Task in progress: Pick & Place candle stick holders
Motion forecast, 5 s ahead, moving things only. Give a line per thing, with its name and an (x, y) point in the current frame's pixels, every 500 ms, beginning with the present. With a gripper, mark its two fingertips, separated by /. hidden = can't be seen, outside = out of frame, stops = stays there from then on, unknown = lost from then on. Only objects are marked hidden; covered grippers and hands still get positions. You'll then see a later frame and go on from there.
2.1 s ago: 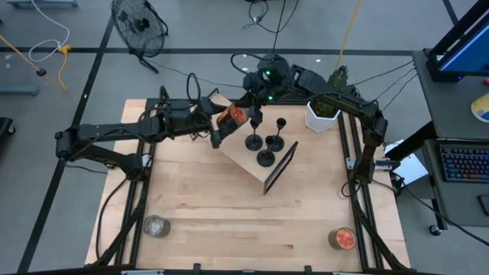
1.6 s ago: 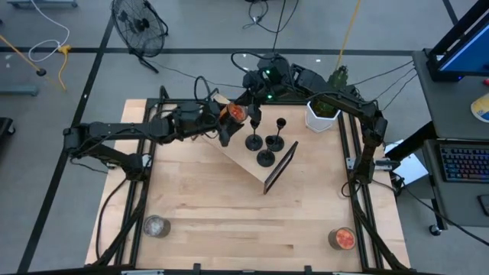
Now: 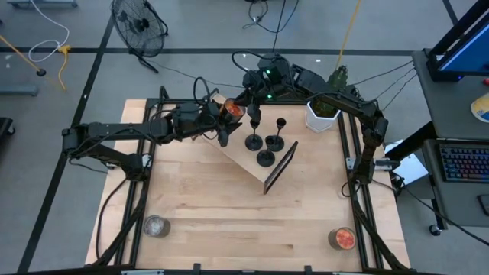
glass jar with orange candle: (231, 111) (231, 108) (225, 105) (216, 107) (210, 109) (210, 113) (211, 118) (209, 118) (205, 117) stops
robot's left gripper: (232, 104)/(240, 119) (229, 102)/(239, 117) (223, 103)/(235, 115) (213, 103)/(227, 111) (206, 107)/(221, 112) (207, 107)/(222, 113) (211, 113)/(226, 121) (207, 109)/(224, 117) (200, 101)/(217, 109) (187, 89)/(205, 97) (180, 102)/(194, 113)
robot's right gripper: (232, 108)/(233, 106) (233, 105)/(233, 103) (235, 99)/(235, 96) (239, 94)/(239, 92) (239, 95)/(239, 92) (238, 96)/(238, 93) (237, 95)/(238, 92) (237, 95)/(238, 93) (236, 97)/(237, 94) (236, 99)/(237, 97) (251, 99)/(252, 96)

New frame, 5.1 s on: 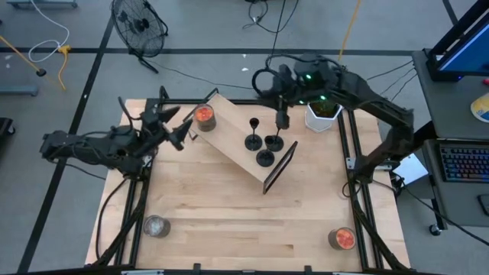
glass jar with orange candle: (342, 238) (342, 238) (342, 238) (342, 238) (342, 238) (342, 238) (342, 238) (340, 238) (333, 239) (318, 237) (284, 224)
robot's left gripper: (181, 107)/(193, 119) (180, 120)/(188, 135) (180, 124)/(189, 138) (180, 124)/(189, 139) (181, 124)/(189, 139) (181, 124)/(189, 139) (181, 124)/(189, 139) (181, 124)/(189, 139) (181, 124)/(189, 139) (182, 126)/(190, 140) (188, 139)/(190, 155)
robot's right gripper: (256, 102)/(257, 99) (286, 120)/(286, 120) (320, 161)/(320, 161) (342, 205)/(342, 205) (348, 224)/(349, 223) (348, 230)/(354, 223) (347, 230)/(354, 223) (345, 232)/(351, 225) (345, 232)/(345, 232) (331, 233)/(331, 233) (291, 218)/(291, 218)

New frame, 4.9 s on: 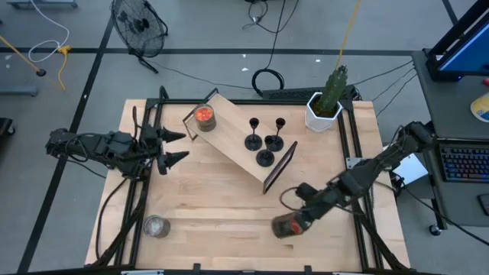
glass jar with orange candle: (288, 225) (266, 220) (246, 216) (242, 215) (245, 218) (248, 223) (244, 223) (240, 219) (238, 218) (235, 219) (224, 185)
robot's left gripper: (187, 136)/(191, 152) (202, 160)/(201, 178) (214, 187)/(207, 205) (226, 197)/(219, 214) (240, 207)/(235, 224) (250, 214)/(246, 231) (250, 214)/(246, 231) (250, 214)/(246, 231) (249, 214)/(246, 230) (242, 218)/(242, 232) (237, 186)/(243, 202)
robot's right gripper: (300, 221)/(300, 221) (264, 211)/(264, 211) (254, 207)/(254, 207) (251, 205)/(251, 205) (252, 206)/(252, 206) (252, 207)/(252, 207) (247, 207)/(247, 207) (243, 203)/(243, 203) (242, 203)/(242, 203) (246, 206)/(246, 203) (270, 200)/(270, 199)

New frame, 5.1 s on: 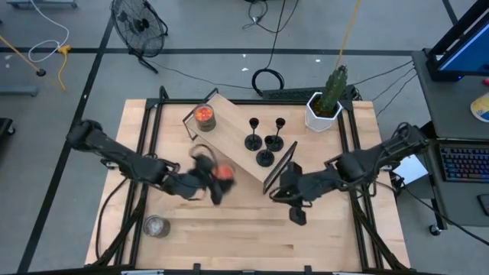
glass jar with orange candle: (204, 118) (204, 118) (204, 118) (204, 116) (206, 113) (208, 108) (212, 104) stops
glass jar with orange candle: (222, 176) (198, 141) (193, 135) (194, 131) (196, 125) (197, 122) stops
robot's left gripper: (229, 168)/(237, 183) (196, 128)/(214, 135) (189, 125)/(206, 129) (184, 123)/(202, 124) (189, 117)/(207, 119) (191, 114)/(208, 115) (190, 112)/(207, 112) (190, 113)/(208, 113) (188, 111)/(207, 111) (184, 108)/(204, 107) (181, 100)/(202, 100)
robot's right gripper: (272, 200)/(272, 199) (278, 200)/(277, 199) (275, 191)/(275, 190) (272, 187)/(273, 186) stops

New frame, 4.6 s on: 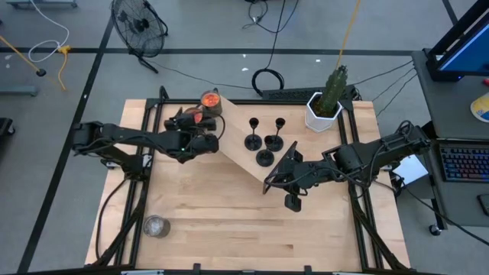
robot's left gripper: (182, 107)/(203, 106) (180, 97)/(202, 98) (182, 97)/(203, 104) (188, 128)/(201, 135) (183, 138)/(191, 142) (179, 128)/(188, 131) (184, 129)/(193, 131) (184, 122)/(193, 123) (187, 135)/(195, 139) (166, 193)/(173, 197) (153, 207)/(159, 214)

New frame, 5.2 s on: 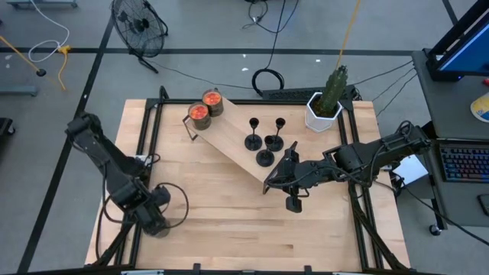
glass jar with grey-white candle: (157, 226) (157, 226) (157, 226) (157, 226) (171, 214) (185, 203) (198, 188) (210, 159) (223, 131) (225, 124) (225, 122)
robot's left gripper: (151, 210)/(155, 218) (152, 205)/(156, 214) (155, 206)/(158, 216) (156, 206)/(158, 215) (156, 207)/(157, 215) (165, 210)/(165, 210) (190, 171)/(190, 171) (210, 131)/(210, 131) (216, 118)/(216, 118) (213, 111)/(213, 111) (215, 114)/(215, 114)
robot's right gripper: (269, 186)/(269, 184) (270, 186)/(270, 185) (281, 179)/(281, 178) (299, 174)/(299, 173) (304, 173)/(303, 172) stops

